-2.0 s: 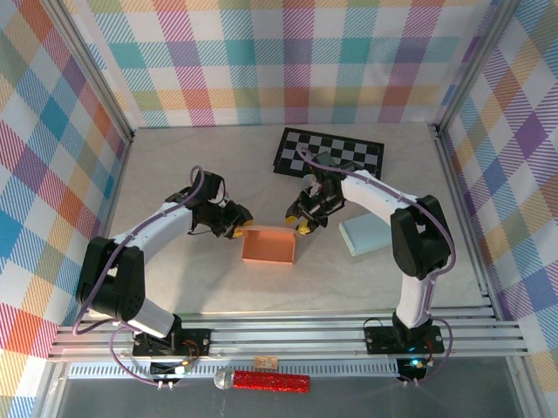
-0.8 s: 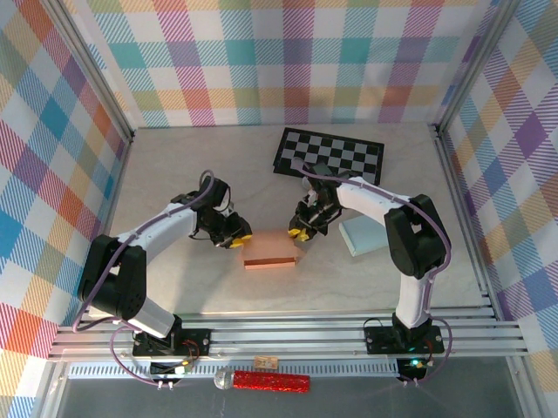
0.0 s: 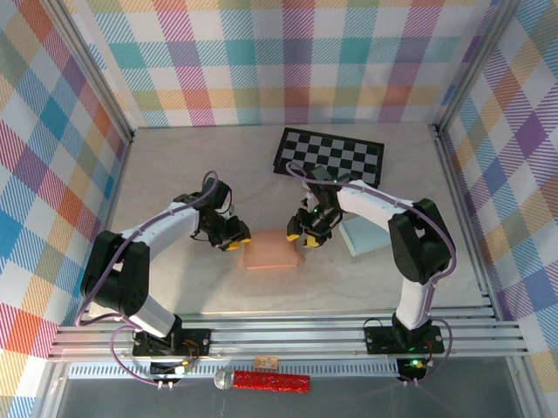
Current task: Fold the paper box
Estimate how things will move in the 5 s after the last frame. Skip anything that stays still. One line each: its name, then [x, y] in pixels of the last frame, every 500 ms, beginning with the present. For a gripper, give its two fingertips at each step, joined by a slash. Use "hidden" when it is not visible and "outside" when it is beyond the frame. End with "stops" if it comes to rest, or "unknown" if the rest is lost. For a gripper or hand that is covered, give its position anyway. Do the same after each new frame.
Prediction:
salmon pink paper box: [270, 250] [272, 253] [274, 252] [275, 251] [272, 249] [269, 245] [270, 241] [277, 240] [283, 240] [286, 240] [288, 240]
robot's left gripper: [239, 245]/[248, 241] [241, 250]/[248, 246] [246, 247]/[249, 245] [247, 246]/[249, 245] [245, 246]/[245, 246] [240, 246]/[243, 245] [241, 222]/[249, 222] [259, 241]/[266, 253] [260, 241]/[268, 258] [266, 239]/[274, 256] [269, 238]/[277, 253]
robot's right gripper: [290, 240]/[303, 245] [292, 247]/[302, 250] [288, 245]/[303, 249] [288, 238]/[307, 245] [280, 237]/[299, 244] [268, 234]/[280, 242] [273, 231]/[280, 240] [286, 228]/[293, 240] [287, 230]/[293, 242] [288, 232]/[295, 246] [292, 230]/[305, 251]

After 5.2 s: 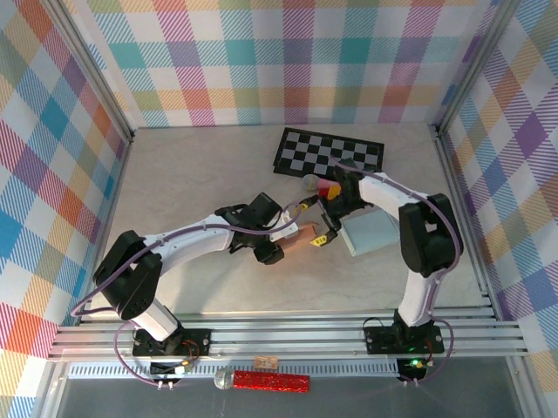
robot's left gripper: [270, 239]/[278, 254] [272, 235]/[281, 251] [274, 235]/[282, 250] [273, 235]/[281, 249] [273, 236]/[281, 249] [274, 234]/[281, 247] [272, 232]/[279, 245] stops
robot's right gripper: [296, 217]/[311, 241] [319, 204]/[335, 214] [322, 213]/[335, 208] [312, 220]/[323, 212] [309, 219]/[316, 213] [311, 221]/[322, 211] [307, 216]/[312, 211] [308, 216]/[310, 214] stops

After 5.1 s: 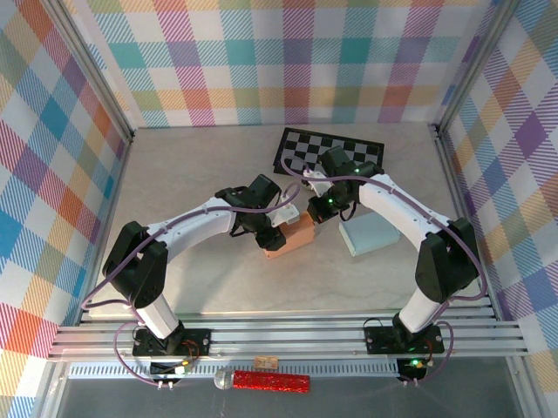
robot's left gripper: [273, 232]/[280, 242] [274, 230]/[280, 241] [272, 230]/[280, 242] [269, 227]/[279, 240] [267, 225]/[279, 238] [260, 215]/[280, 237] [236, 193]/[251, 195] [247, 238]/[257, 240] [247, 240]/[254, 241] [250, 242]/[255, 243] [254, 241]/[254, 241]
robot's right gripper: [312, 217]/[312, 216] [312, 216]/[312, 215] [314, 221]/[314, 221] [313, 223]/[314, 223] [311, 225]/[312, 225] [310, 227]/[310, 227] stops

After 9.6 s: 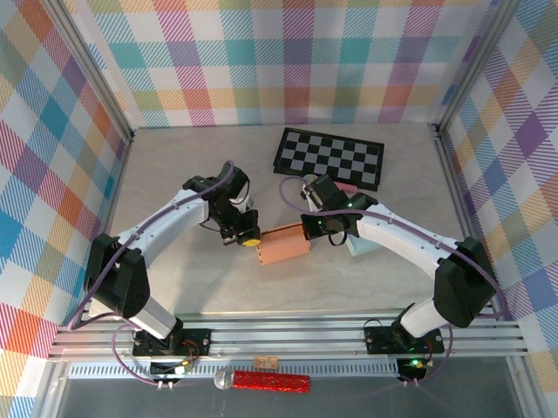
robot's left gripper: [258, 243]/[258, 243] [259, 246]/[259, 246] [262, 249]/[262, 249] [263, 251]/[263, 251] [262, 252]/[266, 251] [258, 245]/[267, 240] [258, 250]/[265, 243] [260, 247]/[263, 245] [260, 247]/[263, 246] [263, 254]/[264, 254] [272, 264]/[273, 264]
robot's right gripper: [307, 227]/[307, 227] [303, 234]/[311, 232] [310, 219]/[328, 230] [305, 212]/[314, 232] [306, 222]/[312, 234] [307, 226]/[312, 234] [307, 228]/[312, 237] [307, 228]/[311, 236] [307, 228]/[314, 240] [302, 222]/[315, 248] [303, 223]/[315, 249]

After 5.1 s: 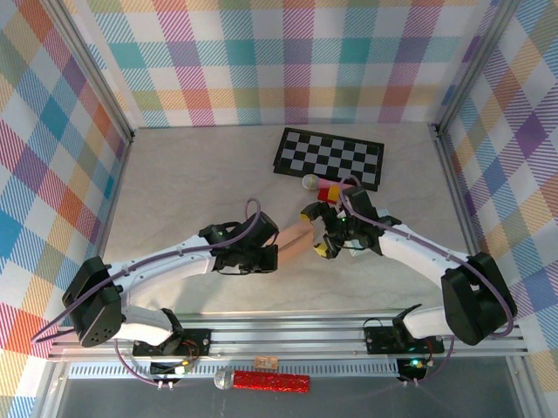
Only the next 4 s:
robot's left gripper: [272, 265]/[273, 265] [268, 242]/[275, 241] [248, 222]/[256, 221] [245, 220]/[253, 219] [244, 215]/[252, 212] [186, 206]/[218, 192] [174, 215]/[204, 211] [175, 211]/[204, 207] [171, 209]/[201, 204]
robot's right gripper: [301, 218]/[314, 245] [293, 216]/[306, 240] [292, 224]/[299, 237] [291, 227]/[298, 241] [308, 212]/[327, 234] [378, 198]/[411, 207] [378, 210]/[407, 214] [373, 208]/[401, 210] [375, 198]/[404, 201]

